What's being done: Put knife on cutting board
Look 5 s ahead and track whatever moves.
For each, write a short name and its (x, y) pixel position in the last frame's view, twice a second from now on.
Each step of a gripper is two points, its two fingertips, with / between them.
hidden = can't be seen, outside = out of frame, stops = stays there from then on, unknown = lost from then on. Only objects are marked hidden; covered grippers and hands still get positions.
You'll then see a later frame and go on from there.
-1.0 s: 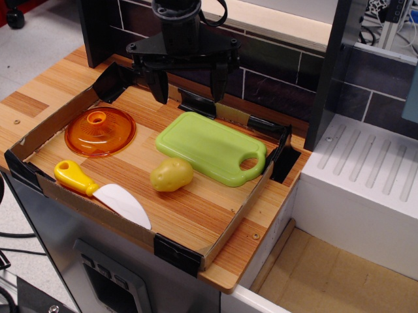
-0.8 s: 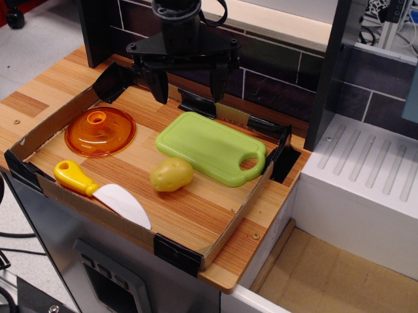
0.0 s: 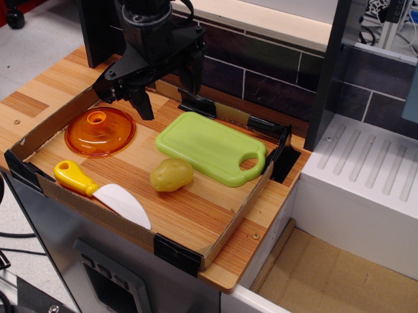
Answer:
toy knife with yellow handle: (104, 194) (104, 194) (104, 194) (104, 194) (104, 194) (104, 193) (104, 192) (110, 191) (114, 194) (137, 126) (192, 108)
black robot gripper: (148, 119)/(194, 93) (112, 139)/(156, 112) (76, 162)/(116, 132) (74, 175)/(114, 147) (71, 185)/(113, 157) (71, 190)/(113, 165) (74, 193)/(116, 171) (81, 191)/(112, 174) (81, 195)/(106, 181) (100, 132)/(124, 117) (155, 117)/(173, 101)

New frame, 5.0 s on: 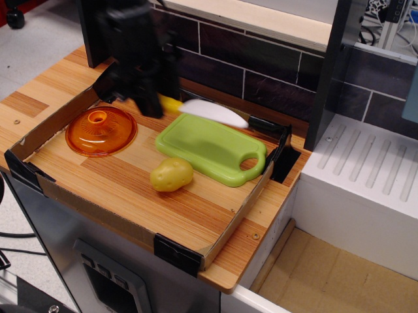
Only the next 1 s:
toy knife with yellow handle: (192, 108) (213, 130) (221, 138)
black robot gripper: (155, 117)/(173, 101) (180, 136)/(196, 122) (172, 146)/(199, 123)

